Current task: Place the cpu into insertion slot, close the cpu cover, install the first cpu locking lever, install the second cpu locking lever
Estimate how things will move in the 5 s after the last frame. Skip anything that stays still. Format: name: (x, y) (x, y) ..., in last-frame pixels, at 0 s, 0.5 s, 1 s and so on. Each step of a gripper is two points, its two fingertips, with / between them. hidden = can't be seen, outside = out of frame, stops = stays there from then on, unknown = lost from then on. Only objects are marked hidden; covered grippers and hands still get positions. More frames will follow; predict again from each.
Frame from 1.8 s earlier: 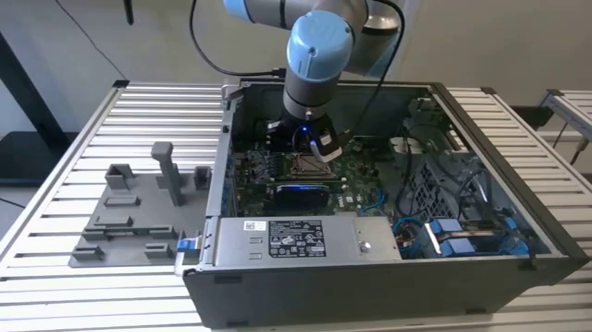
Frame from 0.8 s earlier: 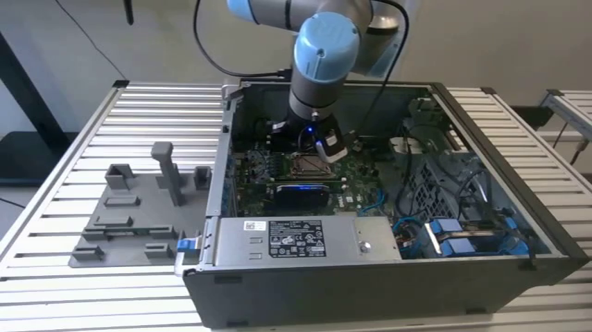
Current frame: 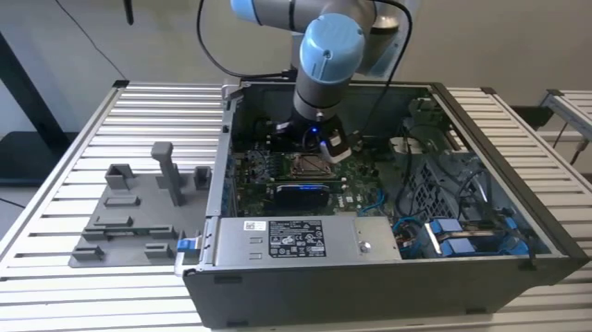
gripper: (303, 150)/(303, 150) (305, 150)/(305, 150) (308, 151)/(308, 151) (311, 151)/(311, 151) (313, 151)/(313, 151) stops

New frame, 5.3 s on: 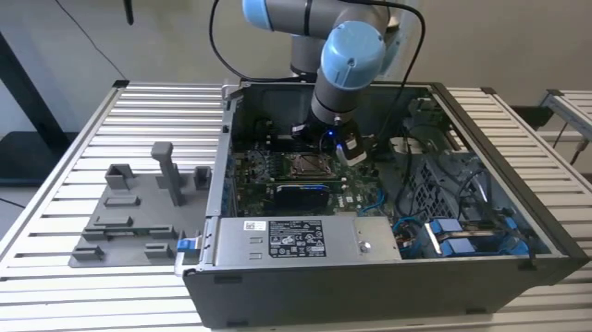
gripper: (317, 152)/(317, 152) (317, 152)/(317, 152) (318, 152)/(317, 152) (318, 152)/(318, 152) (318, 147)/(318, 147) (315, 143)/(315, 143) (307, 142)/(306, 142) (301, 143)/(301, 143) (299, 145)/(298, 145) (299, 147)/(299, 147) (303, 148)/(302, 148)

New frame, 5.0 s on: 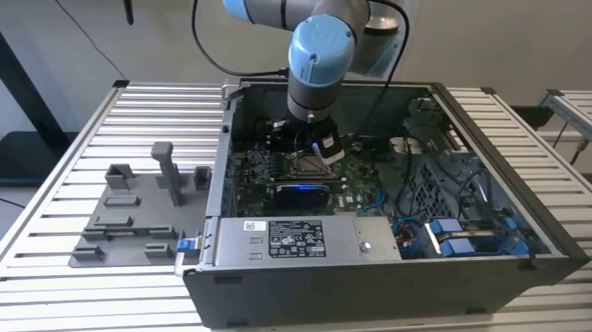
gripper: (303, 148)/(302, 148) (305, 149)/(305, 149) (301, 149)/(301, 149) (298, 149)/(297, 149) (300, 150)/(299, 150) (303, 150)/(303, 150) (310, 151)/(310, 151) (313, 152)/(313, 152) stops

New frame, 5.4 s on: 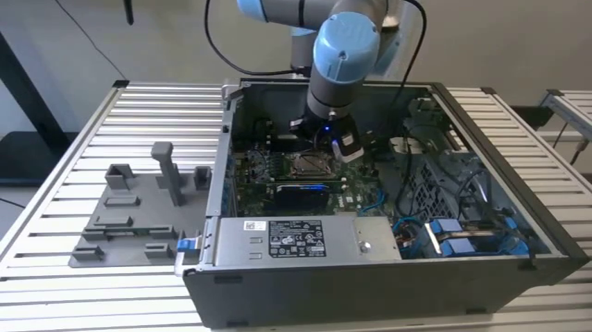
gripper: (317, 146)/(316, 146) (310, 144)/(310, 144) (300, 145)/(300, 145) (299, 145)/(299, 145) (299, 146)/(298, 146) stops

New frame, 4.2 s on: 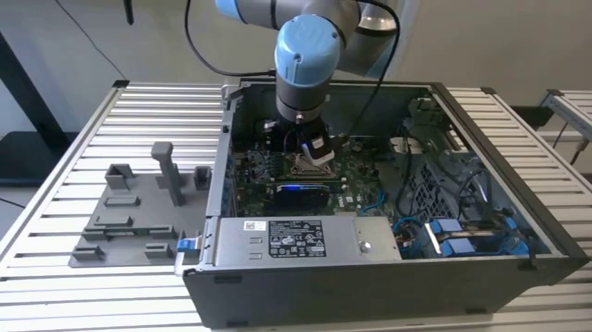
gripper: (294, 149)/(294, 149) (295, 150)/(294, 150) (298, 150)/(298, 150) (301, 150)/(301, 150) (304, 151)/(304, 151) (308, 151)/(307, 151) (310, 151)/(310, 151) (313, 151)/(312, 151) stops

